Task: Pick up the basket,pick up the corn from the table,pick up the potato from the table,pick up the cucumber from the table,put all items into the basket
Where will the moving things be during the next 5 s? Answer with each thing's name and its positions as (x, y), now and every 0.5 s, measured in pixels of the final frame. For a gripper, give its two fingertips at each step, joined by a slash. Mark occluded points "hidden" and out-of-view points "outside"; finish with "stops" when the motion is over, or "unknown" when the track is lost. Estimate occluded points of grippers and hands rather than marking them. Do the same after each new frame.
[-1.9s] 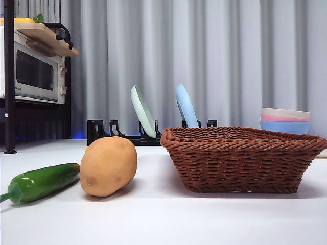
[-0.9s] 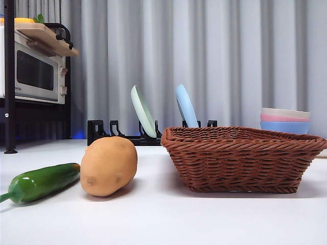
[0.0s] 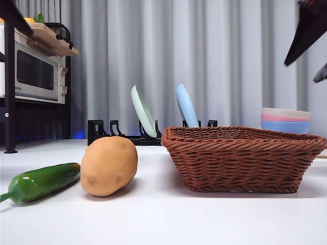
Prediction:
brown wicker basket: (243, 159) (243, 159) (249, 156) (255, 82) (257, 40) (257, 41) (233, 66) (218, 82) (217, 81) stops
yellow corn cob: hidden hidden hidden hidden hidden (105, 151) (138, 59) (186, 37) (198, 73) (194, 79) (194, 79)
left gripper: (7, 60)/(32, 34) (8, 63)/(37, 31) (6, 66)/(38, 35) (63, 82)/(97, 64) (98, 156)/(126, 151) (97, 154)/(114, 155) (122, 62)/(150, 61) (169, 42)/(203, 40) (168, 55)/(214, 44) outside (10, 139)/(53, 141)
right gripper: (286, 65)/(315, 81) (266, 113)/(294, 126) (268, 142)/(276, 145) (277, 67)/(285, 72) (288, 25)/(295, 31) (288, 26)/(295, 31) (259, 53)/(266, 57) (242, 70)/(248, 73) stops

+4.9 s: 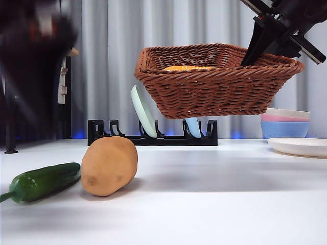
brown wicker basket: (216, 80) (216, 81) (216, 81) (208, 80) (199, 79) (196, 79) (212, 78) (229, 75) (237, 73) (236, 73) (187, 69)
yellow corn cob: (194, 79) (194, 79) (194, 80) (184, 77) (172, 75) (169, 75) (188, 77) (206, 75) (212, 71) (212, 72) hidden
green cucumber: (42, 183) (42, 183) (27, 122) hidden (162, 54) hidden hidden hidden hidden hidden hidden
tan potato: (109, 166) (109, 166) (109, 166) (109, 166) (109, 166) (109, 166) (109, 166) (109, 166) (93, 142) hidden hidden
left gripper: (8, 135)/(51, 137) (29, 169)/(65, 171) (15, 127)/(42, 127) outside (162, 61)/(182, 58) outside (54, 55)/(97, 15) (72, 119)/(123, 99) (81, 155)/(132, 155) outside outside
right gripper: (241, 68)/(247, 70) (241, 68)/(247, 71) (241, 68)/(247, 71) (234, 66)/(240, 69) (227, 62)/(233, 65) (225, 61)/(231, 63) (238, 65)/(244, 67) (255, 64)/(261, 66) (265, 61)/(271, 63) (264, 61)/(270, 63) (221, 55)/(227, 58)

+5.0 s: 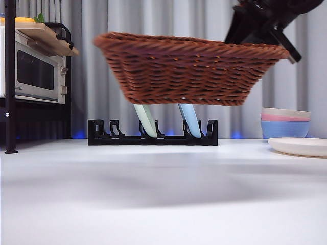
brown wicker basket: (188, 68) (183, 77) (177, 116) (173, 151) (172, 159) stops
yellow corn cob: hidden (151, 76) (152, 114) hidden hidden hidden hidden hidden hidden hidden hidden
tan potato: hidden (143, 55) (147, 95) (149, 131) (148, 138) stops
right gripper: (221, 55)/(227, 58) (215, 58)/(221, 60) (210, 98)/(217, 100) (205, 116)/(231, 129) outside outside outside outside outside outside outside

